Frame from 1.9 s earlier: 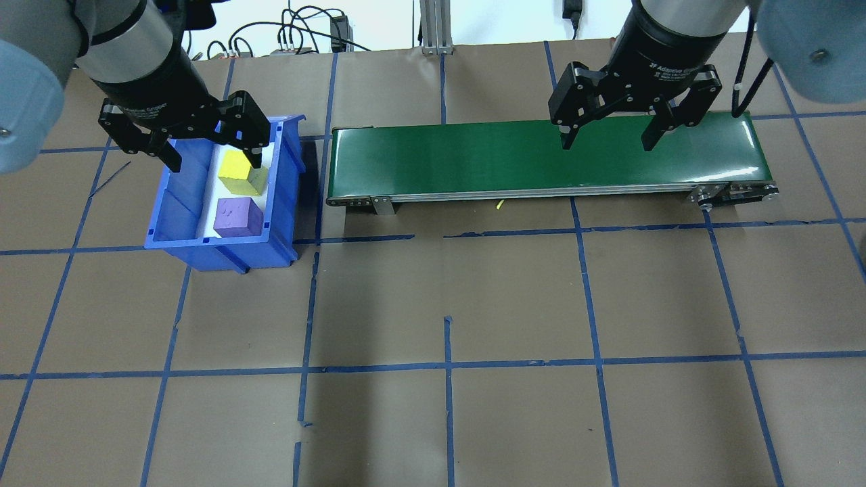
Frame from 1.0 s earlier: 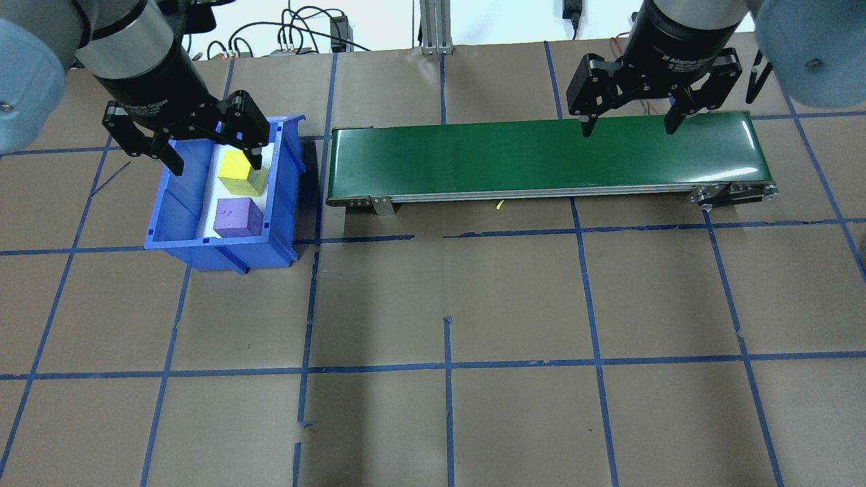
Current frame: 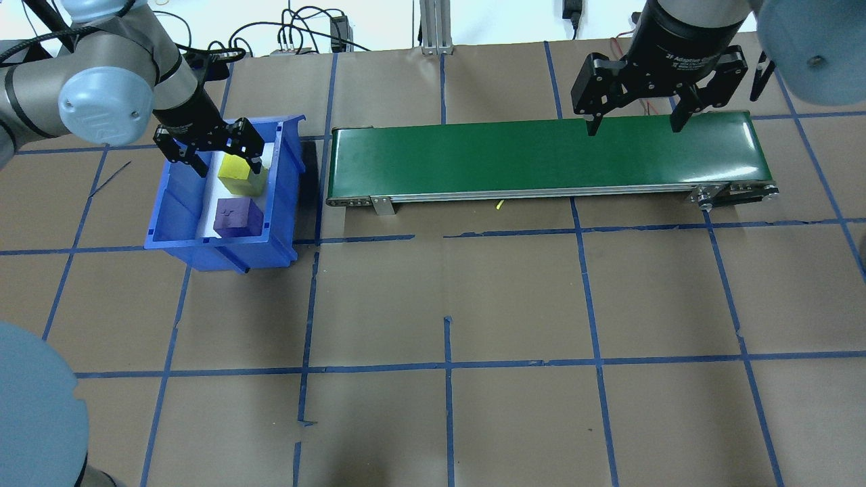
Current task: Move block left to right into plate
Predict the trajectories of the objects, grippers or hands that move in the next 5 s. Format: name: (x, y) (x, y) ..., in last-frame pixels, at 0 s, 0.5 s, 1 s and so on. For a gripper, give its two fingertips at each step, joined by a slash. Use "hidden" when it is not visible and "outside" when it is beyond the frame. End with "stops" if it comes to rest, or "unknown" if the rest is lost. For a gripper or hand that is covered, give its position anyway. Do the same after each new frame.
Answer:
purple block: (238, 218) (238, 218) (238, 218) (236, 215) (222, 187) (231, 153) (299, 138) (334, 144) (358, 151) (373, 156) (392, 156)
robot's left gripper: (205, 171)/(255, 168) (207, 186)/(255, 183) (215, 204)/(258, 202) (234, 214)/(243, 213) (219, 189)/(229, 188) (218, 144)/(230, 143) (299, 131)/(313, 129) (340, 137)/(356, 136) (337, 143)/(377, 140) (341, 145)/(388, 139) (303, 123)/(355, 119)

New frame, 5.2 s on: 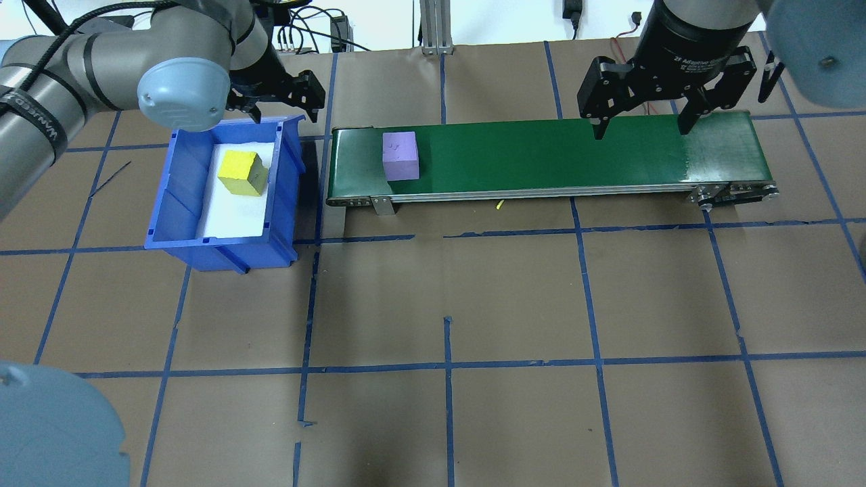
purple block: (401, 156) (418, 155) (436, 154) (454, 154) (472, 153) (489, 152) (508, 151) (525, 150) (542, 150) (560, 149) (579, 149)
yellow block: (242, 173) (242, 173) (242, 173) (243, 173) (242, 169) (240, 146) (263, 123) (322, 132) (347, 143) (356, 149) (358, 153)
robot's left gripper: (261, 118)/(313, 117) (193, 127)/(243, 131) (209, 157)/(255, 159) (222, 173)/(259, 173) (239, 172)/(249, 172) (224, 145)/(235, 144) (256, 121)/(268, 120) (316, 133)/(328, 131) (347, 151)/(359, 150) (350, 149)/(365, 147) (336, 153)/(379, 148)
robot's right gripper: (599, 132)/(678, 128) (595, 125)/(674, 121) (586, 110)/(662, 108) (599, 103)/(676, 100) (606, 93)/(681, 90) (624, 71)/(695, 66) (676, 69)/(741, 63) (751, 75)/(809, 72) (768, 83)/(817, 89) stops

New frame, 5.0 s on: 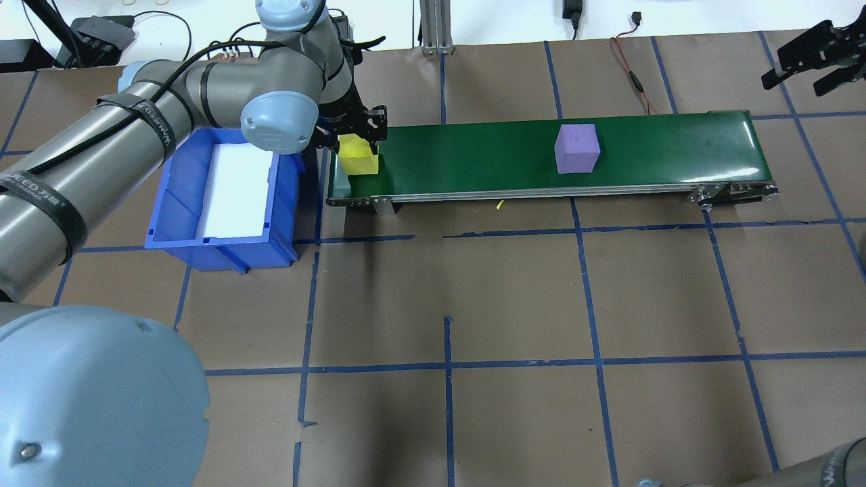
purple block: (578, 149) (595, 147) (612, 147) (630, 146) (647, 146) (663, 145) (678, 145) (719, 147) (824, 157) hidden hidden
yellow block: (357, 153) (372, 151) (390, 150) (407, 150) (423, 149) (438, 148) (455, 147) (472, 147) (488, 146) (507, 146) (522, 145)
robot's left gripper: (337, 153)/(379, 148) (330, 144)/(379, 138) (291, 129)/(348, 122) (197, 137)/(266, 132) (153, 153)/(229, 152) stops
robot's right gripper: (767, 83)/(816, 90) (724, 105)/(770, 114) (696, 121)/(741, 125) (691, 123)/(737, 129) (655, 119)/(701, 129) (647, 133)/(692, 142) (657, 149)/(683, 153) (690, 145)/(704, 146) (810, 154)/(826, 154) outside outside

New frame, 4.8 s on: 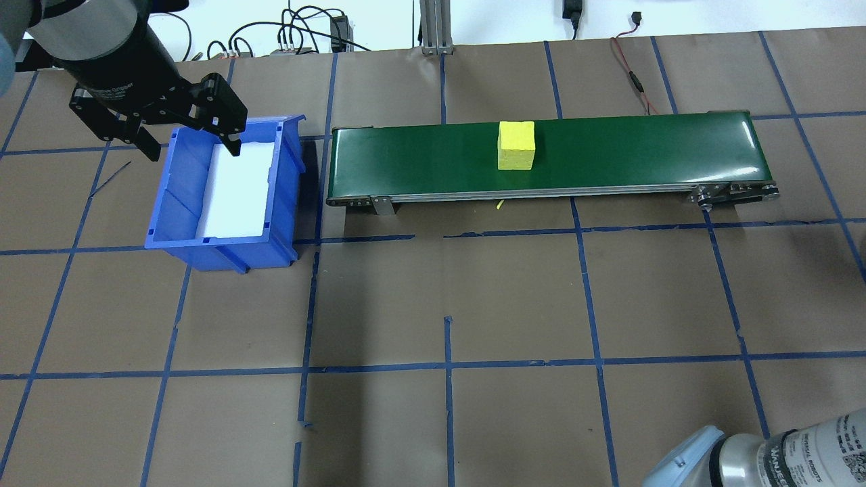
yellow block: (516, 145) (534, 145) (550, 143) (568, 143) (586, 143) (603, 142) (622, 141) (639, 141) (654, 139) (665, 138) (687, 134)
robot's right gripper: outside outside outside outside outside (796, 133)/(852, 131) (684, 111)/(738, 112) (644, 120)/(696, 124) (629, 131)/(676, 136) (637, 142)/(661, 144) (666, 137)/(683, 139)

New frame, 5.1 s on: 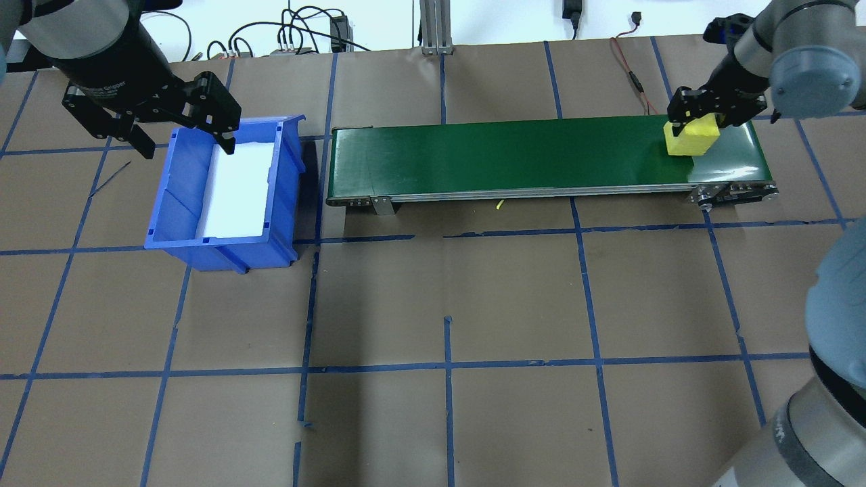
yellow block: (691, 133) (820, 167) hidden hidden hidden hidden hidden hidden hidden hidden hidden
robot's right gripper: (680, 135)/(698, 136) (810, 163)/(830, 163) outside outside outside outside outside outside outside (838, 115)/outside (630, 98)/(706, 100)

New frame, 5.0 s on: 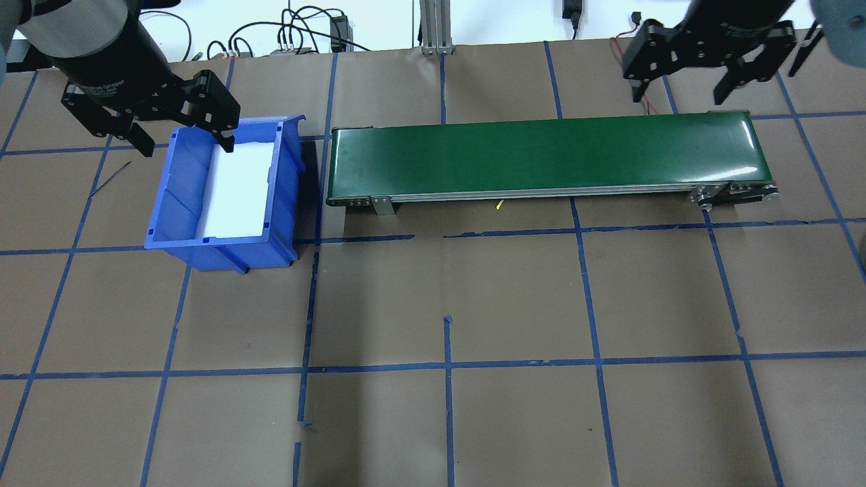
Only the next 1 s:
robot's right gripper: (642, 97)/(718, 99) (561, 125)/(636, 127) (558, 146)/(634, 148)

